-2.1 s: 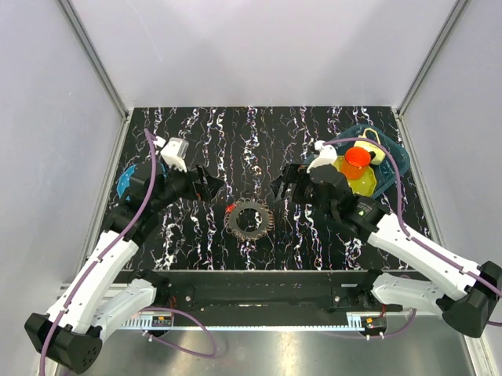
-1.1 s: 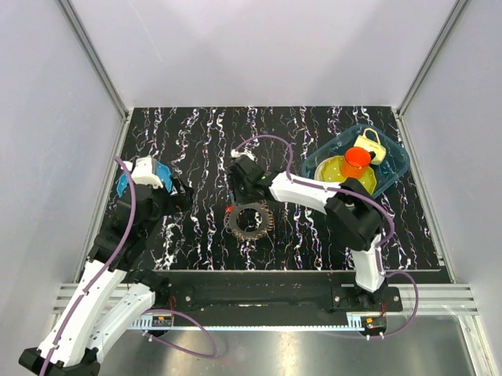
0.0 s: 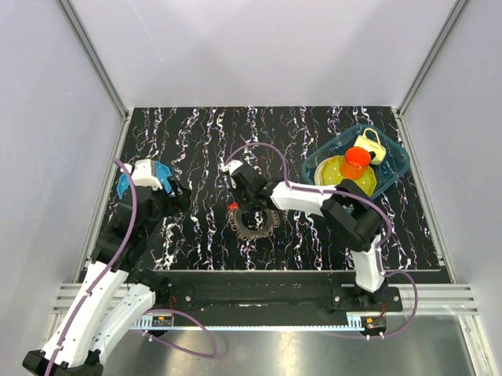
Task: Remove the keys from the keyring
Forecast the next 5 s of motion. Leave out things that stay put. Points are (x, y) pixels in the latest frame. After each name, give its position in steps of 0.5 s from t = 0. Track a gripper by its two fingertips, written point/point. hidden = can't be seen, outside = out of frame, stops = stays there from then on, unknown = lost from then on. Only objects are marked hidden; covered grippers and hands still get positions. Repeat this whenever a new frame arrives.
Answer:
metal ring disc with keyrings: (253, 219) (250, 220) (248, 236) (251, 251) (254, 251) (257, 255) (257, 250) (256, 238) (257, 232) stops
red-headed key: (233, 207) hidden (242, 221) (244, 232) (245, 236) (245, 244) (251, 240) (242, 230) (245, 230) (248, 224) (252, 218)
left gripper: (191, 190)/(187, 210) (209, 203)/(206, 215) (225, 207)/(235, 226) (239, 212)/(239, 240) (251, 224)/(243, 253) (252, 226)/(245, 255) (246, 227)/(245, 258) (246, 233)/(246, 254) (235, 206)/(236, 234) (230, 172)/(224, 207) (224, 136)/(212, 181)
right gripper: (240, 204)/(245, 211) (247, 208)/(249, 212) (249, 225)/(250, 227) (256, 239)/(256, 241) (258, 240)/(259, 242) (261, 244)/(262, 246) (264, 241)/(265, 244) (261, 224)/(262, 227) (265, 223)/(266, 225) (264, 221)/(265, 223) (264, 218)/(264, 220)

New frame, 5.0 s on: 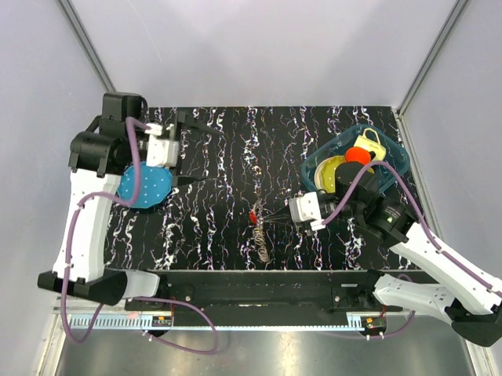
metal ring disc with keyrings: (260, 233) (256, 231) (259, 226) (263, 211) (261, 202) (258, 214) (256, 217) (259, 214) (255, 199) (250, 191) (250, 194)
red-headed key: (253, 217) (252, 215) (250, 211) (253, 199) (252, 192) (247, 204) (244, 208) (241, 207) (241, 195) (237, 188) (236, 191)
left gripper: (224, 133)/(211, 179) (227, 146)/(207, 172) (233, 165)/(218, 190) (234, 177)/(237, 206) (244, 181)/(243, 211) (247, 178)/(243, 208) (243, 194)/(243, 223) (243, 210)/(243, 215) (245, 201)/(244, 204) (240, 195)/(239, 197) (240, 198)/(239, 200)
right gripper: (264, 218)/(264, 220) (261, 215)/(261, 217) (265, 208)/(265, 210) (270, 194)/(270, 196) (268, 189)/(268, 191) (264, 199)/(265, 202) (263, 203)/(264, 205) (268, 195)/(270, 204) (270, 175)/(270, 193) (268, 172)/(265, 191) (262, 175)/(260, 195)

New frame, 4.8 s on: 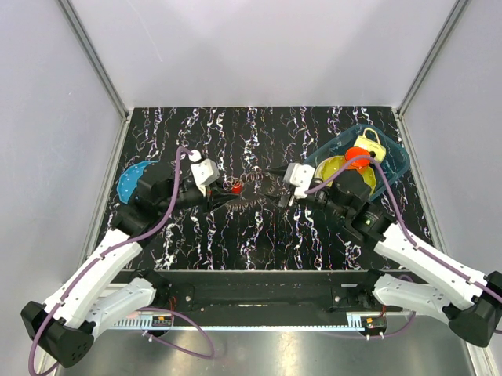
metal ring disc with keyrings: (251, 190) (248, 200) (262, 198) (262, 196) (257, 192) (255, 184) (251, 172) (251, 172) (253, 173) stops
red-headed key: (237, 188) (235, 199) (267, 199) (266, 198) (261, 196) (260, 186) (254, 175) (252, 176) (256, 174) (257, 173) (266, 167)
left gripper: (240, 195)/(239, 197) (239, 204)/(238, 207) (232, 191)/(236, 209) (233, 181)/(241, 206) (240, 186)/(246, 201) (246, 197)/(245, 201) (241, 188)/(240, 191) stops
right gripper: (266, 170)/(263, 195) (254, 185)/(255, 195) (265, 182)/(263, 192) (265, 178)/(265, 189) (266, 174)/(264, 186) (267, 168)/(266, 179) (278, 171)/(274, 183) (259, 173)/(254, 183) (256, 171)/(248, 181) (254, 174)/(253, 177) (262, 171)/(262, 173)

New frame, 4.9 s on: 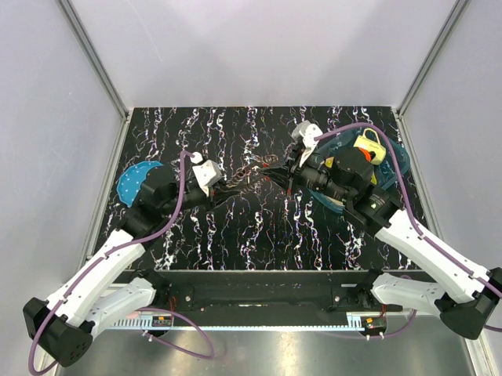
metal ring disc with keyrings: (253, 174) (265, 193) (259, 220) (263, 231) (262, 220) (259, 219) (257, 216) (258, 219) (252, 211) stops
red-headed key: (265, 166) (270, 177) (272, 204) (266, 208) (264, 206) (264, 204) (264, 205) (264, 205) (260, 200) stops
left gripper: (241, 190)/(240, 193) (227, 181)/(238, 200) (247, 190)/(250, 210) (255, 196)/(254, 217) (258, 196)/(257, 218) (257, 191)/(259, 216) (252, 187)/(255, 209) (241, 183)/(250, 203) (238, 185)/(246, 205) (237, 181)/(246, 201) (231, 173)/(245, 190)
right gripper: (262, 169)/(261, 172) (266, 182)/(266, 184) (272, 206)/(273, 208) (266, 210)/(266, 212) (263, 208)/(264, 210) (261, 206)/(262, 208) (261, 205)/(262, 208) (260, 206)/(261, 208) (256, 200)/(256, 202) stops

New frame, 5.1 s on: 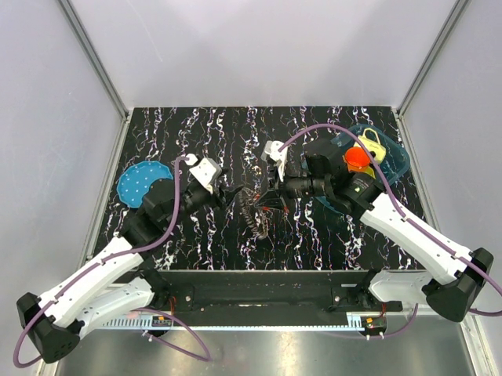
metal ring disc with keyrings: (254, 212) (253, 215) (251, 217) (253, 219) (255, 221) (252, 218) (257, 212) (258, 220) (262, 238) (260, 235) (260, 230)
red-headed key: (259, 201) (259, 203) (258, 203) (258, 204) (258, 204) (258, 204) (261, 204) (263, 208) (267, 214) (266, 211) (265, 209)
left gripper: (229, 170)/(244, 186) (237, 192)/(243, 215) (239, 193)/(247, 212) (242, 194)/(248, 211) (246, 198)/(249, 210) (248, 201)/(248, 204) (250, 192)/(250, 197) (240, 191)/(247, 203) (252, 199)/(254, 217) (257, 205)/(256, 219) (261, 206)/(260, 218)
right gripper: (255, 203)/(256, 205) (255, 204)/(256, 207) (253, 205)/(254, 207) (253, 205)/(254, 208) (253, 205)/(254, 208) (254, 206)/(255, 208) (258, 205)/(258, 207) (260, 208)/(261, 211) (266, 213)/(266, 215) (264, 210)/(265, 213) (264, 208)/(264, 210)

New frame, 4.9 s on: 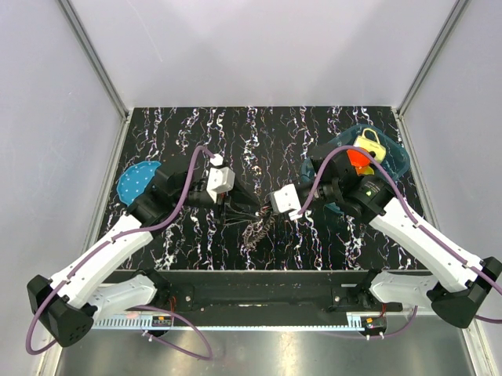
red-headed key: (265, 209) (266, 207) (267, 206) (267, 206) (268, 204) (269, 203) (271, 202) (271, 197) (271, 197) (273, 204) (273, 205)
left gripper: (260, 206)/(260, 219) (261, 205)/(260, 215) (262, 207)/(261, 211) (263, 207)/(262, 211) (263, 206)/(262, 209) (264, 204)/(263, 207) (263, 201)/(262, 205) (261, 199)/(260, 203) (258, 198)/(258, 204) (258, 194)/(260, 209) (264, 200)/(262, 214)
right gripper: (264, 208)/(264, 211) (265, 206)/(265, 208) (265, 205)/(266, 207) (266, 205)/(267, 207) (267, 202)/(268, 204) (269, 202)/(269, 204) (270, 201)/(270, 203) (270, 196)/(270, 198) (270, 196)/(270, 198) (272, 202)/(272, 205) (272, 204)/(272, 206)

